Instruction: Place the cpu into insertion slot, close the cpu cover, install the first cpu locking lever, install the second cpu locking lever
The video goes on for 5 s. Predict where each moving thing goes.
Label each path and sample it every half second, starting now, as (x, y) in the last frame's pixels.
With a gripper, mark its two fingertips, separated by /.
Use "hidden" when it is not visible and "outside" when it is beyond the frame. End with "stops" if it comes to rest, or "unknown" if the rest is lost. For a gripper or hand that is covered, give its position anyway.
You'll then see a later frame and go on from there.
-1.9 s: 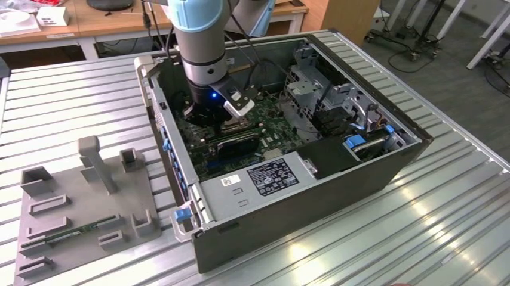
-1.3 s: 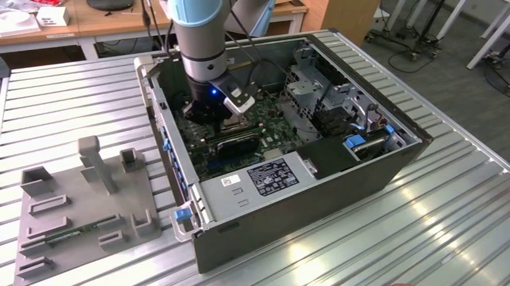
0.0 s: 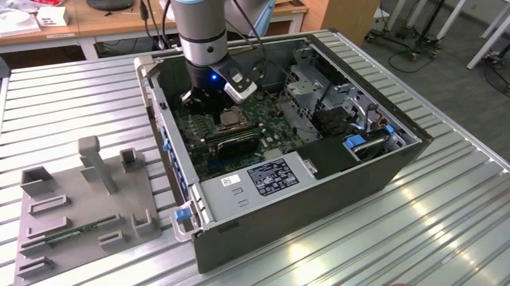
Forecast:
gripper: (218, 123)/(218, 123) (218, 123)/(218, 123) (220, 122)/(220, 122) (224, 121)/(224, 121) (228, 120)/(228, 120) stops

